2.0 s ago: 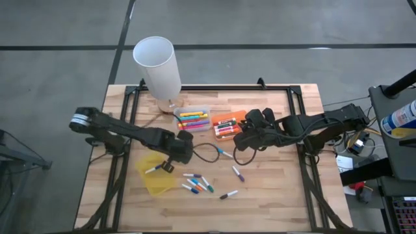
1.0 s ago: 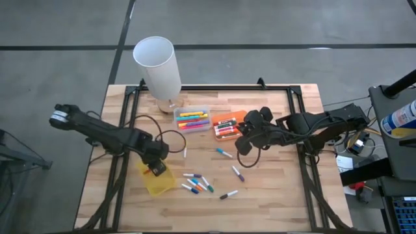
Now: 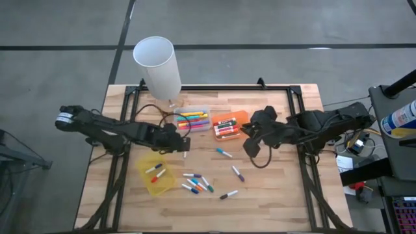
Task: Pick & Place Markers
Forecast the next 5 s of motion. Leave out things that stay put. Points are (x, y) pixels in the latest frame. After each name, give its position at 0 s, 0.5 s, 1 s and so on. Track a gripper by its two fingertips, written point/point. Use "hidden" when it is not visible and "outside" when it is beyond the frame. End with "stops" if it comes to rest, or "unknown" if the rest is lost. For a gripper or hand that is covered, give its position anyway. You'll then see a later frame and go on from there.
yellow-capped marker: (185, 149) (185, 149) (185, 149) (185, 147) (189, 146) (186, 149) (165, 160) hidden hidden hidden hidden
robot's left gripper: (182, 147)/(186, 147) (186, 144)/(191, 145) (184, 146)/(189, 148) (185, 148)/(186, 149) (190, 145)/(190, 145) (191, 146)/(192, 146) (181, 157)/(182, 158) (164, 170)/(165, 171) (155, 172)/(156, 173) (154, 174)/(154, 175) (154, 168)/(156, 172)
robot's right gripper: (240, 129)/(242, 127) (248, 133)/(249, 130) (248, 135)/(249, 132) (248, 134)/(249, 131) (248, 134)/(249, 131) (246, 149)/(246, 146) (260, 134)/(260, 131) (266, 148)/(266, 145) (263, 152)/(263, 150) (263, 160)/(262, 157) (262, 162)/(261, 159)

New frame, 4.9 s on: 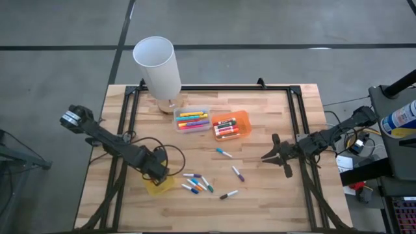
robot's left gripper: (154, 168)/(156, 172) (161, 166)/(163, 170) (190, 165)/(190, 170) (196, 164)/(196, 169) (194, 172)/(194, 176) (193, 173)/(193, 177) (191, 169)/(191, 170) (174, 160)/(174, 161) (158, 169)/(159, 170) (154, 169)/(156, 171) (161, 168)/(163, 171)

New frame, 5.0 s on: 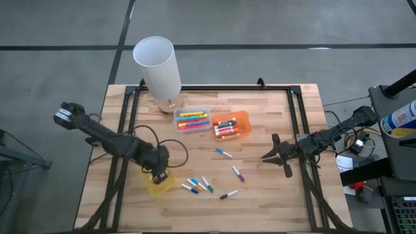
green-capped marker: (207, 185) (207, 185) (207, 185) (208, 183) (209, 182) (207, 179) (194, 172) (181, 164) (173, 159) hidden hidden
robot's left gripper: (161, 168)/(163, 171) (189, 154)/(191, 158) (206, 154)/(207, 158) (211, 175)/(210, 180) (207, 180)/(205, 184) (208, 177)/(208, 178) (209, 170)/(209, 170) (188, 160)/(188, 160) (162, 165)/(162, 166) (151, 172)/(151, 173) (153, 170)/(155, 173)

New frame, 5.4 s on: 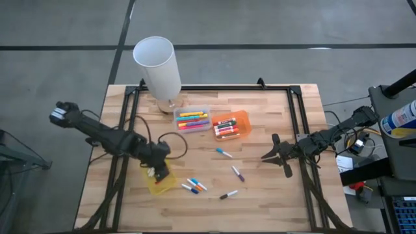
teal-capped marker: (199, 184) (199, 184) (199, 184) (199, 184) (199, 184) (199, 183) (201, 179) (199, 171) hidden hidden hidden
robot's left gripper: (166, 167)/(168, 171) (195, 159)/(196, 164) (209, 167)/(209, 171) (203, 171)/(202, 176) (201, 179)/(199, 183) (199, 181)/(197, 185) (200, 180)/(199, 181) (199, 171)/(199, 171) (172, 161)/(172, 162) (156, 165)/(156, 167) (157, 168)/(158, 171)

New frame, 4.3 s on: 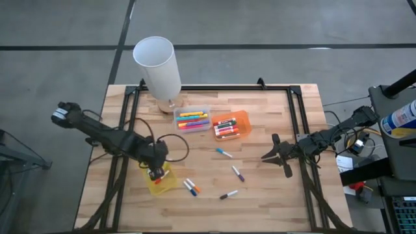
purple-capped marker: hidden hidden hidden (156, 168) hidden hidden hidden hidden hidden hidden (168, 167)
robot's left gripper: (161, 163)/(162, 164) (155, 167)/(155, 169) (159, 168)/(161, 172) (187, 174)/(187, 179) (197, 181)/(196, 186) (192, 189)/(190, 193) (190, 190)/(189, 191) (192, 191)/(192, 192) (182, 173)/(182, 174) (165, 164)/(165, 165) (157, 165)/(159, 170)

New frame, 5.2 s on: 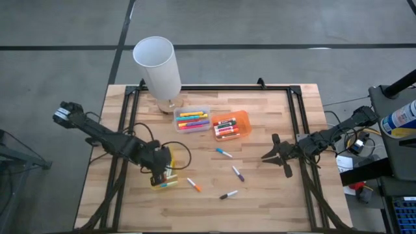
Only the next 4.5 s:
orange-capped marker: (194, 185) hidden hidden hidden hidden hidden hidden (159, 166) stops
robot's left gripper: (166, 166)/(167, 171) (195, 167)/(194, 173) (200, 180)/(198, 186) (199, 185)/(196, 190) (203, 176)/(203, 177) (188, 157)/(188, 158) (165, 158)/(165, 158) (165, 162)/(166, 163) (171, 167)/(173, 170) (213, 138)/(213, 143)

